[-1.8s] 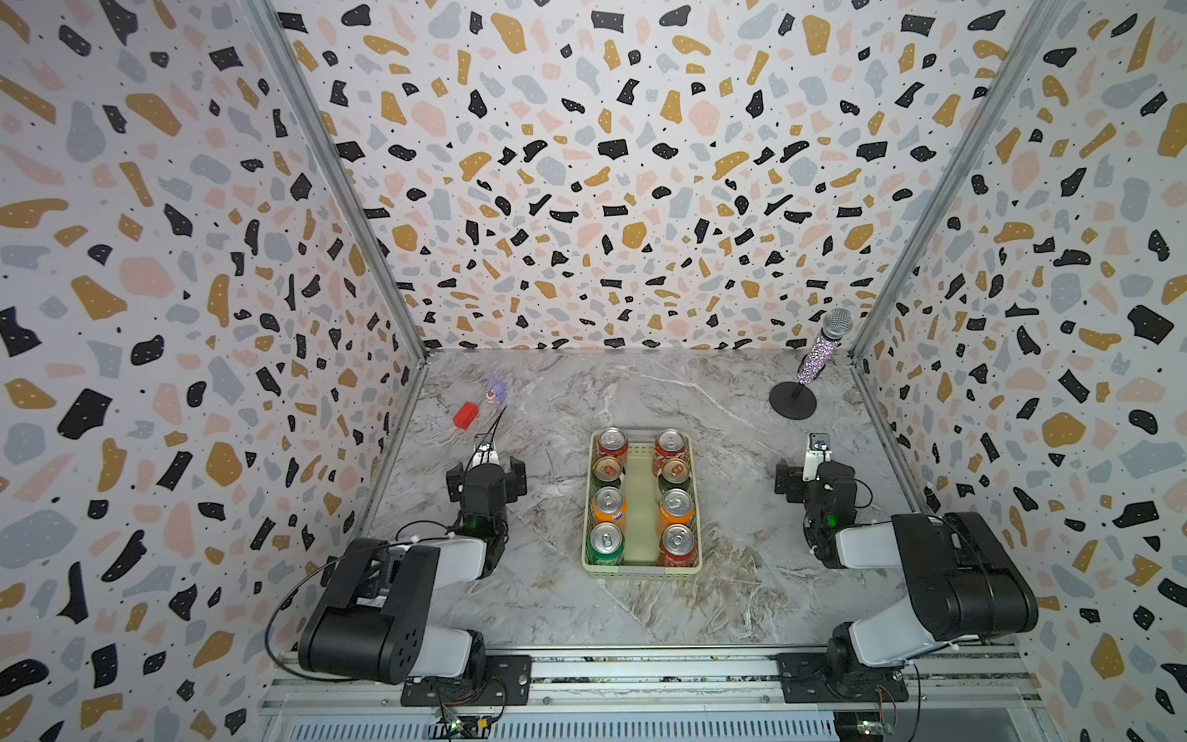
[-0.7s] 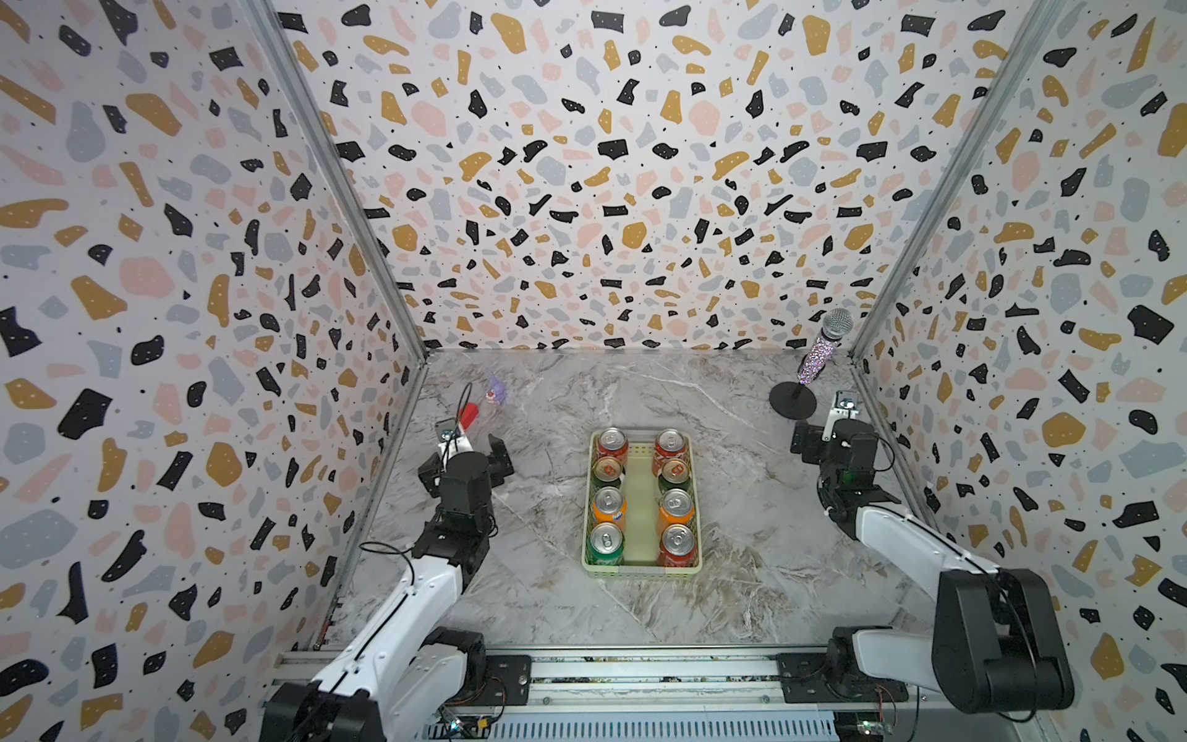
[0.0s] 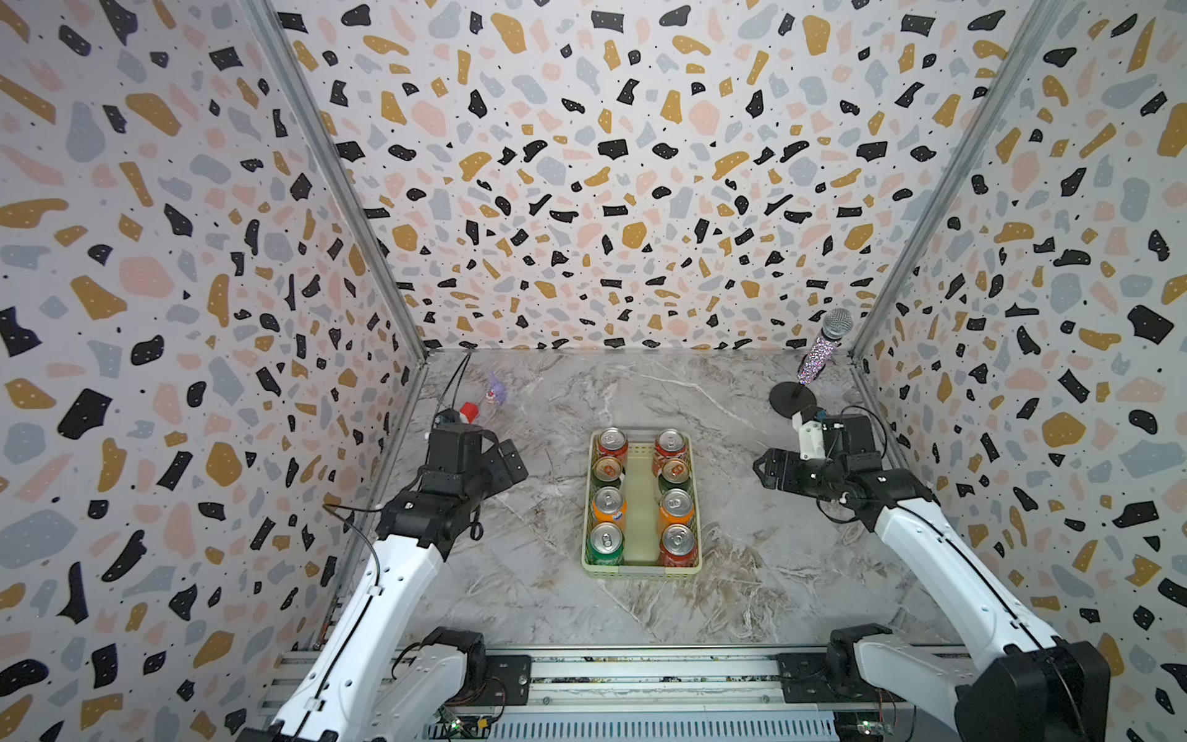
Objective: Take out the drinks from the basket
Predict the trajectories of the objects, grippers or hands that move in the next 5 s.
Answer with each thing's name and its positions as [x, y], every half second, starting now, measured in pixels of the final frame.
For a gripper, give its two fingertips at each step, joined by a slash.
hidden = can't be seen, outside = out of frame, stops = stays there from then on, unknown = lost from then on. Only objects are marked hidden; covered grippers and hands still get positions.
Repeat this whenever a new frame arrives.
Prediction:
red soda can: [677, 547] [677, 547] [677, 547] [677, 547] [677, 547] [677, 547] [677, 547] [677, 547] [675, 538] [708, 517] [732, 528]
robot's left gripper: [471, 473]/[517, 451] [508, 482]/[552, 468] [519, 489]/[562, 478] [517, 501]/[560, 489] [514, 502]/[558, 490] [514, 503]/[558, 490] [514, 503]/[558, 491] [515, 502]/[558, 490] [524, 491]/[565, 478] [529, 481]/[570, 469] [536, 481]/[578, 469]
robot's right gripper: [757, 463]/[789, 471] [724, 498]/[756, 499] [688, 526]/[722, 518] [665, 543]/[701, 531] [653, 546]/[688, 533] [649, 547]/[683, 535] [650, 547]/[681, 535] [653, 547]/[685, 534] [654, 531]/[686, 516] [684, 507]/[717, 493] [726, 515]/[760, 504]

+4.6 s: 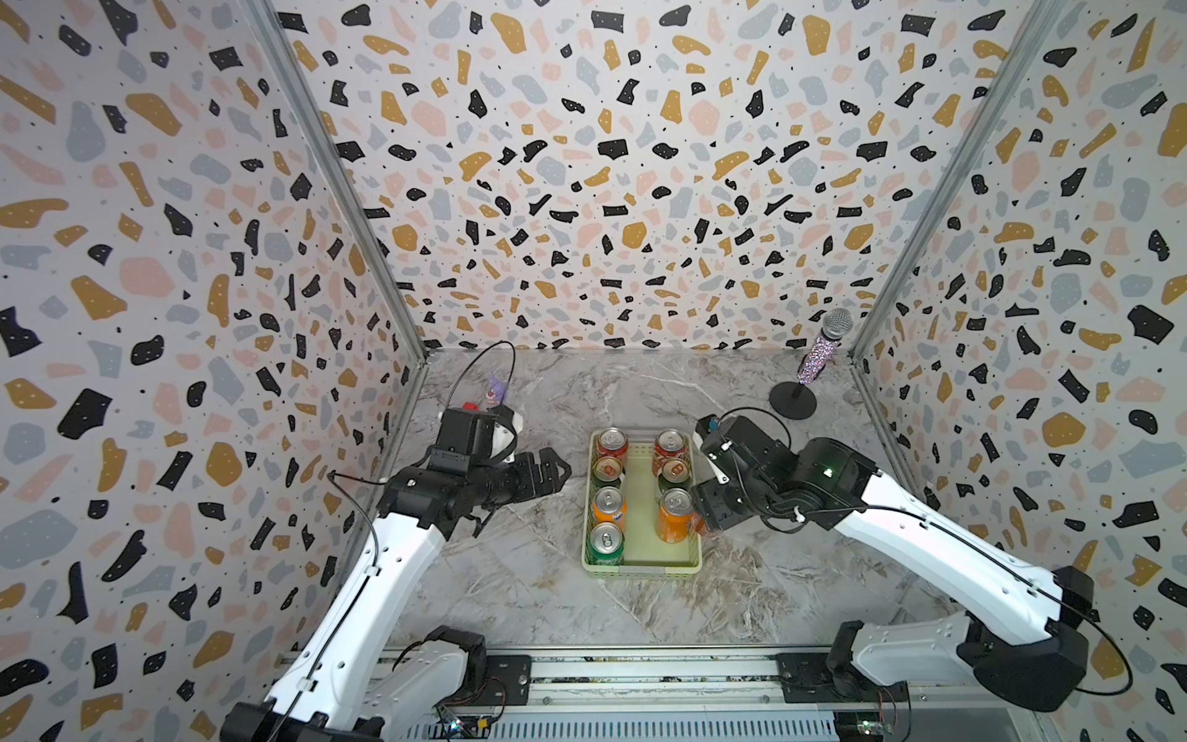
red soda can: [716, 512] [736, 532] [736, 544] [730, 551] stops
robot's right gripper: [696, 503]/[729, 490] [725, 523]/[759, 512] [714, 532]/[747, 525] [711, 542]/[744, 538] [708, 540]/[740, 538] [704, 544]/[739, 543] [699, 540]/[739, 538] [698, 516]/[743, 511] [671, 493]/[712, 482] [658, 504]/[697, 494] [651, 505]/[689, 495]

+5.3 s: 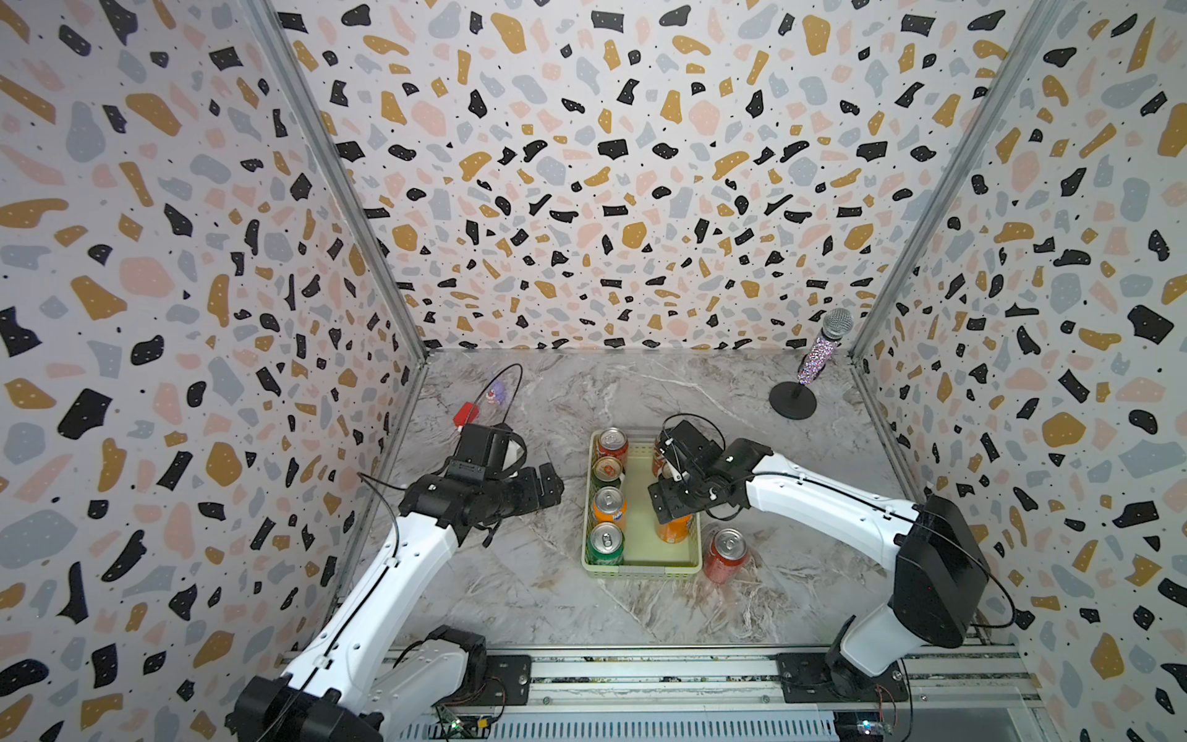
orange soda can: [675, 516] [675, 518] [675, 518] [673, 498] [720, 478] [729, 497] [727, 509] [723, 514] stops
robot's right gripper: [651, 506]/[689, 496] [646, 516]/[683, 504] [652, 516]/[681, 507] [659, 493]/[689, 483] [709, 469]/[741, 461] [718, 489]/[749, 483] [707, 506]/[737, 502] stops

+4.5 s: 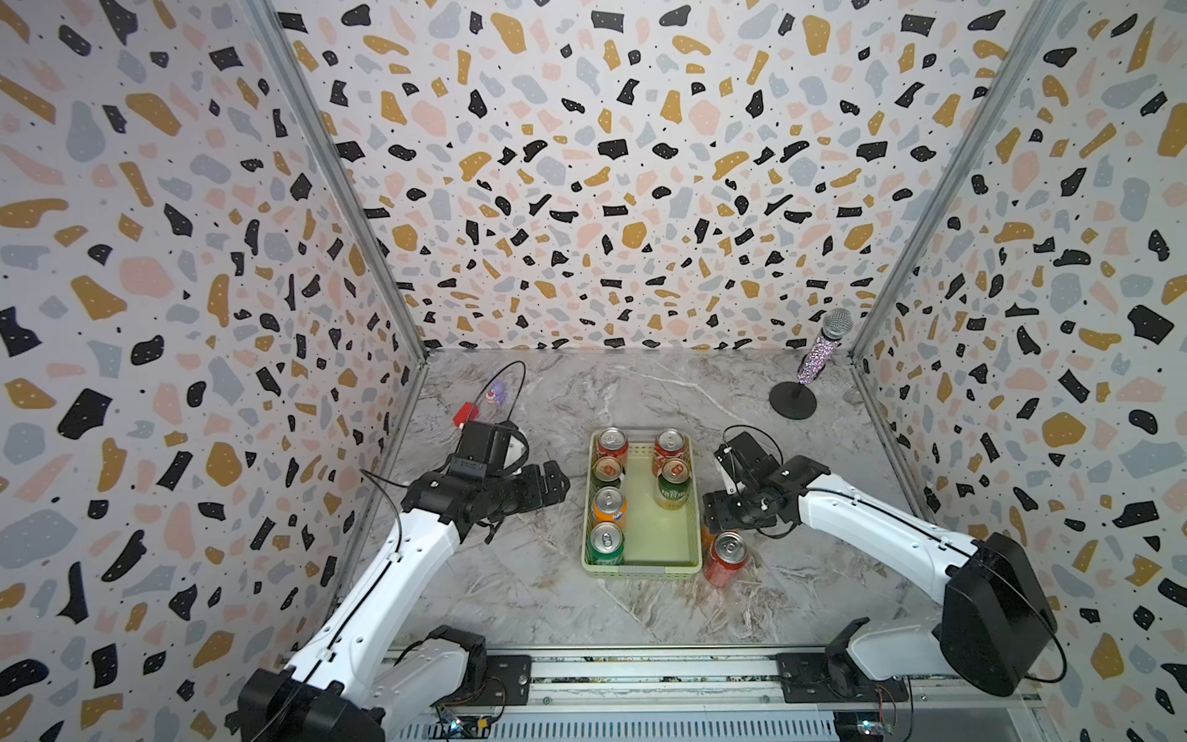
green and gold can: [673, 484] [673, 484] [673, 484] [673, 484] [673, 484] [673, 484] [673, 484] [672, 484] [670, 484] [673, 482] [697, 465]
robot's right gripper: [701, 518]/[735, 516] [701, 513]/[737, 511] [706, 492]/[743, 488] [690, 474]/[724, 467] [668, 469]/[703, 463] [660, 477]/[695, 469] [654, 479]/[688, 470] [649, 481]/[682, 473] [647, 482]/[675, 474] [652, 479]/[681, 471] [674, 459]/[704, 450]

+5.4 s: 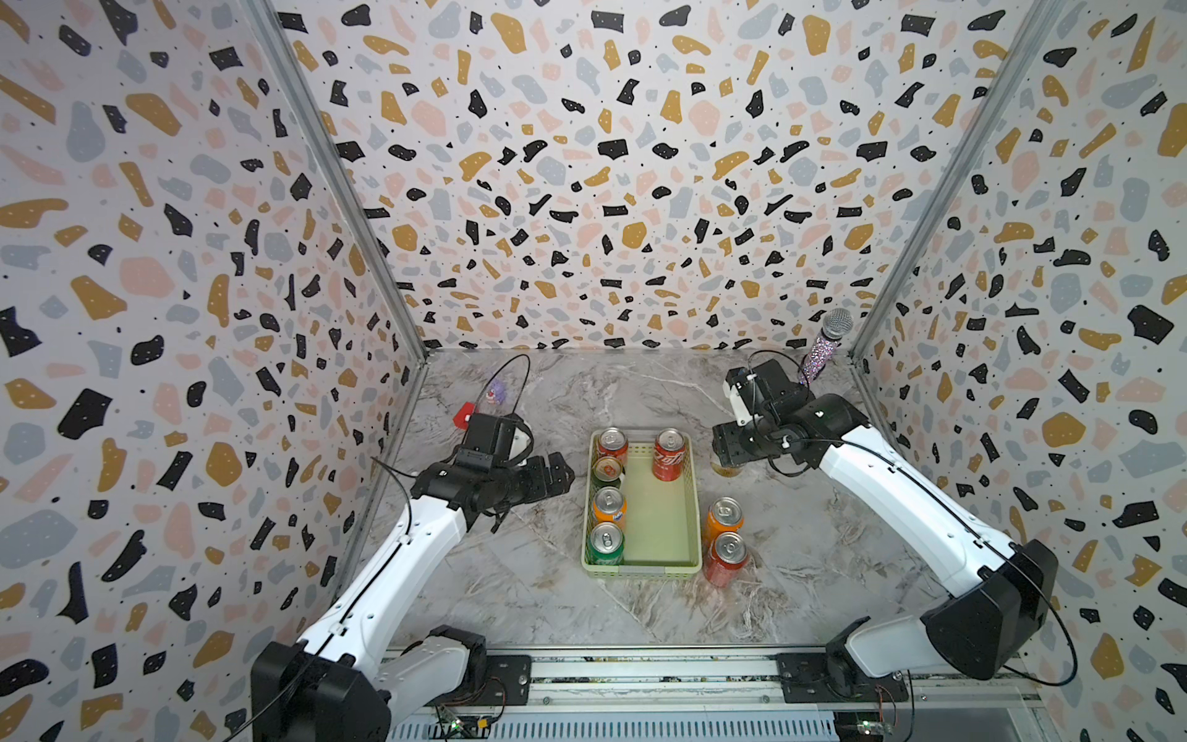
green and gold can: [729, 453] [724, 470] [719, 485] stops
robot's right gripper: [714, 445]/[747, 440] [700, 472]/[731, 468] [697, 483]/[727, 482] [696, 486]/[726, 485] [696, 486]/[726, 485] [697, 488]/[732, 486] [705, 476]/[742, 473] [702, 448]/[738, 444] [666, 437]/[699, 434] [647, 441]/[679, 437] [644, 447]/[676, 442]

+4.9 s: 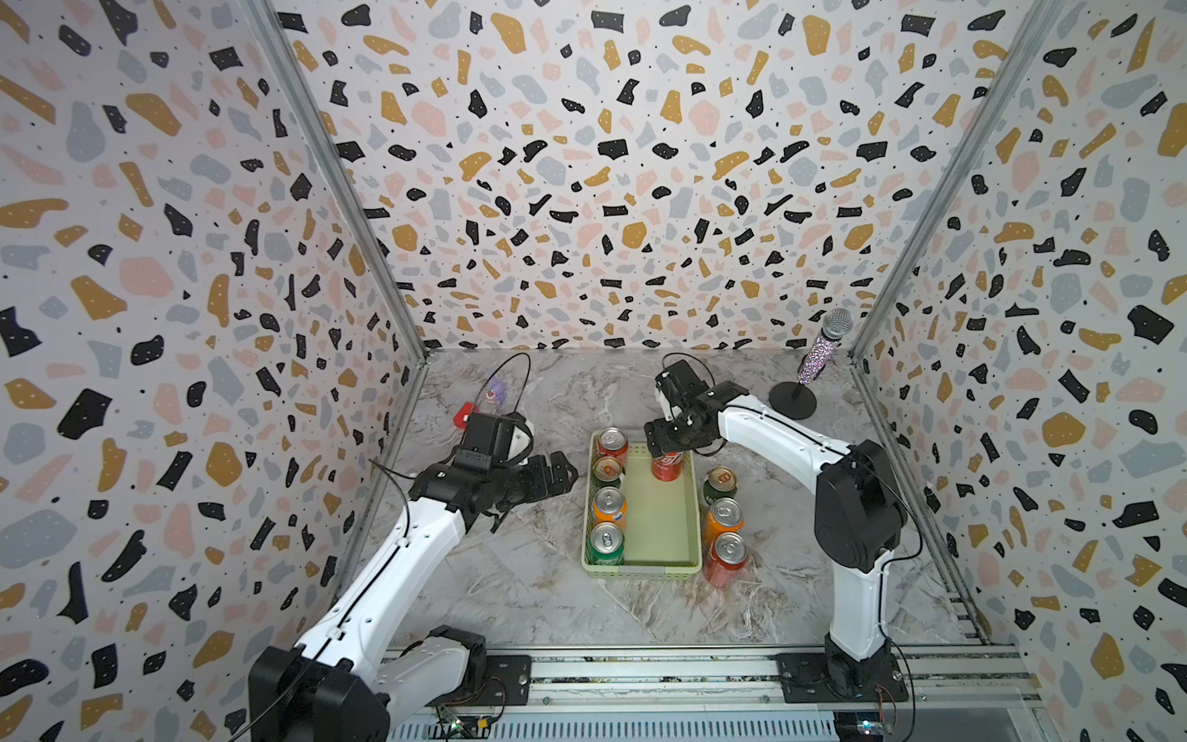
red cola can: [668, 454] [668, 454] [668, 454] [695, 421] [720, 441] [710, 460] [710, 460] [712, 461] [712, 462] hidden [712, 462]
robot's left gripper: [537, 483]/[578, 470] [538, 481]/[577, 469] [537, 481]/[577, 469] [537, 482]/[577, 469] [540, 483]/[580, 470] [541, 483]/[580, 470] [541, 483]/[580, 470] [539, 484]/[579, 471] [536, 491]/[577, 478] [537, 502]/[578, 492] [491, 497]/[537, 483]
robot's right gripper: [644, 445]/[677, 440] [646, 449]/[674, 444] [649, 447]/[677, 441] [685, 410]/[715, 406] [703, 432]/[733, 429] [695, 454]/[723, 452] [693, 455]/[722, 453] [695, 441]/[729, 440] [702, 427]/[733, 423] [665, 477]/[695, 468] [625, 519]/[658, 504]

